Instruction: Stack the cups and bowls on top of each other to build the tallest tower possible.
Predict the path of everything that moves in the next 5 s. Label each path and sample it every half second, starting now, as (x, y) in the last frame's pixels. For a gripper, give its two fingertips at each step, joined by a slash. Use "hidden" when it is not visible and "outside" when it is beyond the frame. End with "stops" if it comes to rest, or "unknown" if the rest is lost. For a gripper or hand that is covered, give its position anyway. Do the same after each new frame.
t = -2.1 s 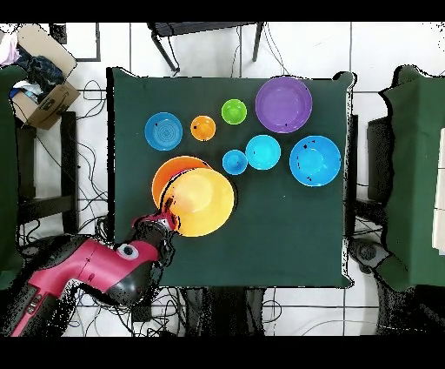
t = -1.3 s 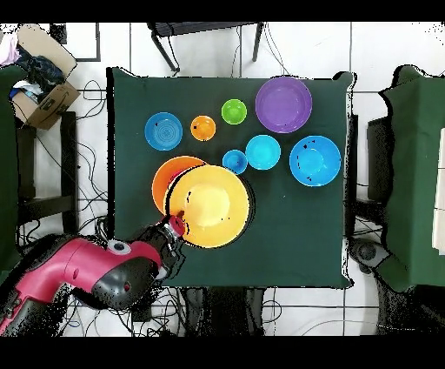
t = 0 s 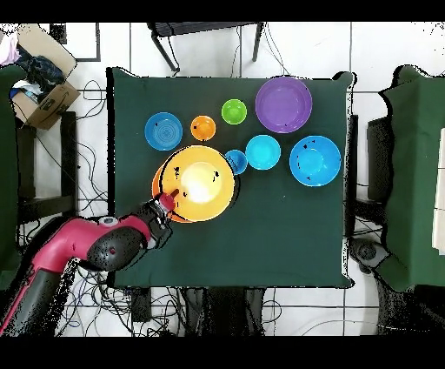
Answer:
yellow bowl: (197, 183) (193, 181) (188, 180) (187, 180) (191, 180) (195, 181) (194, 183) (190, 185) (185, 186) (179, 185) (179, 186)
gripper: (175, 192)/(175, 192) (168, 186)/(168, 186) (162, 185)/(162, 185) (159, 184)/(159, 184) (170, 187)/(170, 187) (176, 192)/(176, 192) (175, 193)/(175, 193) (170, 197)/(170, 197) (163, 197)/(163, 197) (156, 199)/(163, 194) (156, 200)/(164, 194)

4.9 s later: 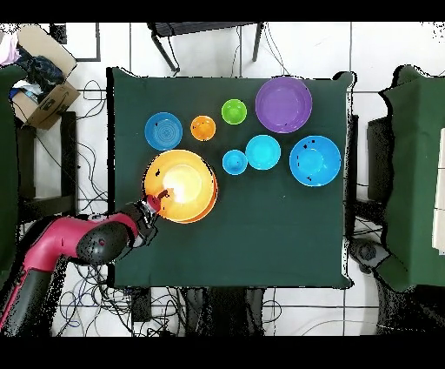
gripper: (156, 200)/(164, 193) (155, 200)/(164, 194) (148, 204)/(157, 197) (142, 209)/(152, 202) (141, 206)/(151, 199) (159, 189)/(171, 183) (175, 169)/(189, 164) (171, 167)/(184, 162) (169, 167)/(182, 162) (168, 169)/(181, 164) (168, 171)/(181, 166)

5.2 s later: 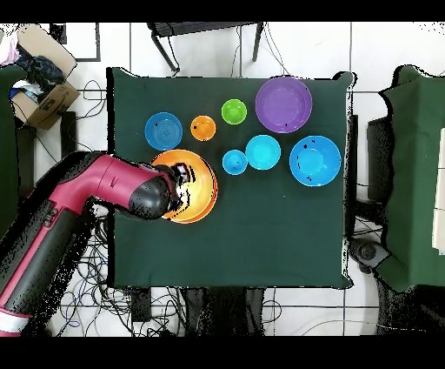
gripper: (169, 171)/(182, 167) (170, 171)/(183, 167) (173, 172)/(186, 168) (177, 173)/(190, 169) (180, 176)/(193, 170) (182, 177)/(195, 171) (185, 178)/(198, 172) (190, 179)/(202, 173) (196, 182)/(208, 176) (198, 183)/(210, 177) (202, 186)/(214, 179)

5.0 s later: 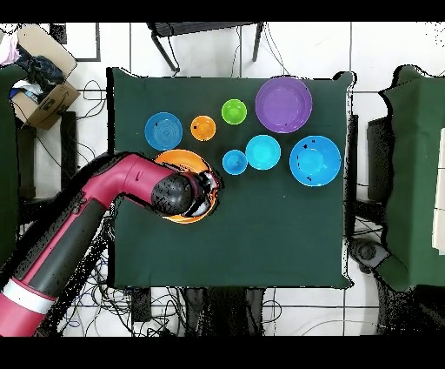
yellow bowl: (179, 186) (180, 186) (187, 188) (191, 193) stops
gripper: (202, 186)/(214, 179) (208, 191)/(220, 185) (216, 199)/(228, 193) (221, 205)/(233, 200) (221, 206)/(233, 201) (222, 207)/(235, 202) (209, 202)/(222, 197) (216, 189)/(229, 182) (249, 161)/(262, 152) (267, 141)/(278, 130) (273, 125)/(282, 113)

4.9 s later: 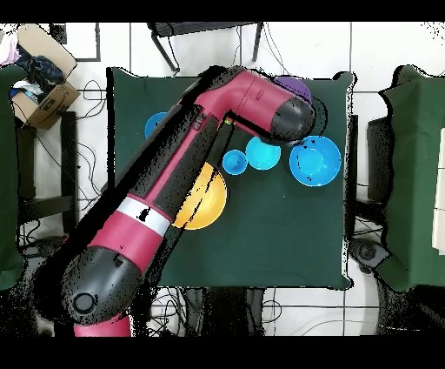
gripper: (274, 127)/(283, 114) (263, 128)/(267, 114) (239, 132)/(237, 117) (238, 132)/(233, 118) (247, 136)/(243, 121) (249, 142)/(245, 127) (252, 148)/(247, 134) (260, 149)/(255, 135) (269, 152)/(266, 138) (266, 151)/(263, 137) (262, 149)/(260, 135)

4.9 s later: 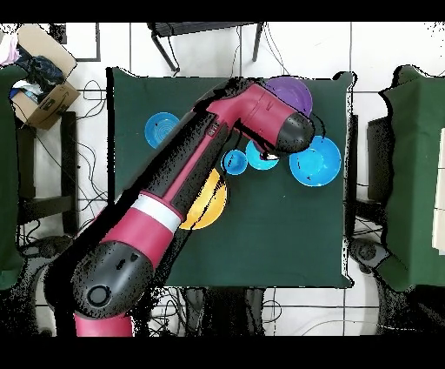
gripper: (263, 149)/(260, 135) (262, 152)/(259, 139) (264, 161)/(262, 148) (264, 167)/(262, 154) (264, 168)/(261, 155) (263, 165)/(261, 153) (262, 154)/(260, 141) (260, 148)/(257, 134) (260, 150)/(258, 137) (263, 154)/(261, 141) (266, 157)/(264, 143)

